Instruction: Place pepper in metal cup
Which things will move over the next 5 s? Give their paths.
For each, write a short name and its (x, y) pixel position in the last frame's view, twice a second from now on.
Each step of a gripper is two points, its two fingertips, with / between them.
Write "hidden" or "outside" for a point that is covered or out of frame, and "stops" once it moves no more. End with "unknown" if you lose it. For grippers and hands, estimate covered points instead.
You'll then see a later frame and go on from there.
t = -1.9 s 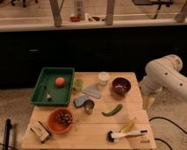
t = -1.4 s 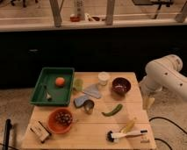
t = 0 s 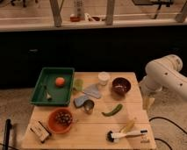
robot's right gripper: (146, 109)/(141, 88) (146, 109)/(141, 88) (146, 109)/(141, 88) (146, 109)/(141, 88) (144, 116)/(136, 94) (138, 119)/(129, 98) (135, 122)/(125, 101) (132, 122)/(123, 102) stops

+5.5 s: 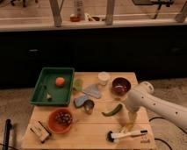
green pepper: (113, 111) (113, 111) (113, 111) (113, 111) (113, 111) (113, 111) (111, 110) (111, 110) (109, 110) (108, 109) (107, 109)
robot's right gripper: (132, 122)/(123, 104) (131, 122)/(122, 104) (132, 118)/(121, 101) (132, 116)/(119, 99) (129, 116)/(115, 100) (125, 117)/(112, 103) (119, 113)/(115, 109) (118, 110)/(118, 109) (120, 109)/(119, 108) (120, 108)/(119, 108) (118, 109)/(117, 108)

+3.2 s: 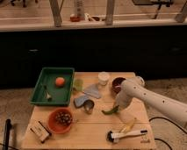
green pepper: (112, 110) (110, 110) (109, 109) (107, 109) (106, 108) (105, 108) (103, 107) (102, 107) (101, 106) (99, 106) (98, 105)
robot's right gripper: (118, 111)/(116, 110) (119, 110)/(118, 109) (121, 108)/(120, 107) (119, 108)/(118, 107) (117, 109)/(116, 108) (114, 109)/(113, 108) (111, 109)/(110, 108) (109, 108)/(108, 107) (106, 107)/(105, 106) (103, 105)/(102, 104) (101, 105)/(100, 104)

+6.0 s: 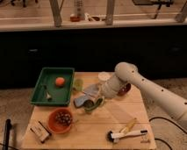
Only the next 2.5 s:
green pepper: (95, 106) (93, 106) (91, 106) (88, 106) (86, 106) (85, 105)
robot's right gripper: (98, 105)/(97, 104) (96, 105)/(95, 104) (95, 105)/(94, 104) (92, 104)/(91, 103) (89, 105)/(88, 104) (89, 104)/(87, 103)

